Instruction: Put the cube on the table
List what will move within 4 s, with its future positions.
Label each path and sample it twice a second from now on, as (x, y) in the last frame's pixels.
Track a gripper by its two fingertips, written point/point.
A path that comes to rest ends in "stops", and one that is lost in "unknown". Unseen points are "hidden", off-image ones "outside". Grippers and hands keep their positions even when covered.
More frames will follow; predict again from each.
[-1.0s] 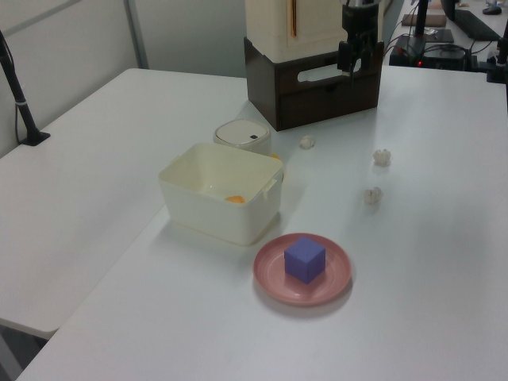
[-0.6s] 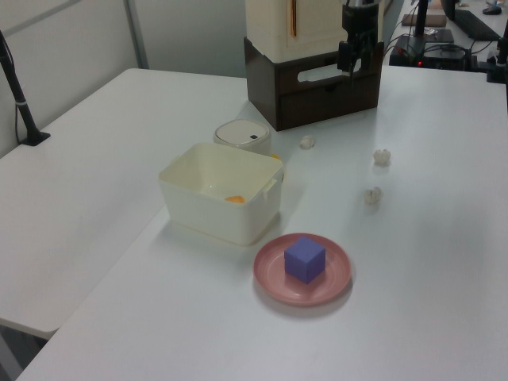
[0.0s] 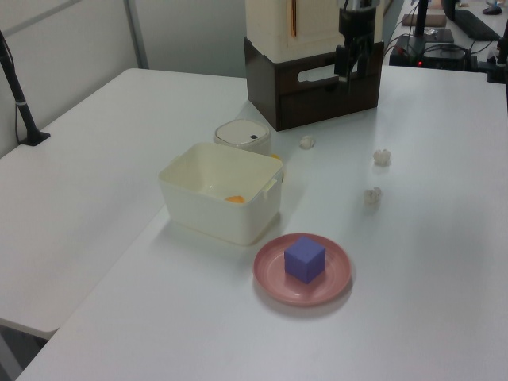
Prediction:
purple cube: (305, 260) (305, 260) (305, 260) (303, 260) (304, 261) (300, 239) (306, 173) (336, 163) (348, 165)
black robot gripper: (345, 92)/(362, 76) (330, 144)/(347, 124) (309, 221)/(333, 197) (291, 261)/(317, 238) (289, 271)/(314, 248) (289, 250)/(309, 229) (299, 181)/(313, 163) (315, 153)/(331, 134) (341, 89)/(359, 75)

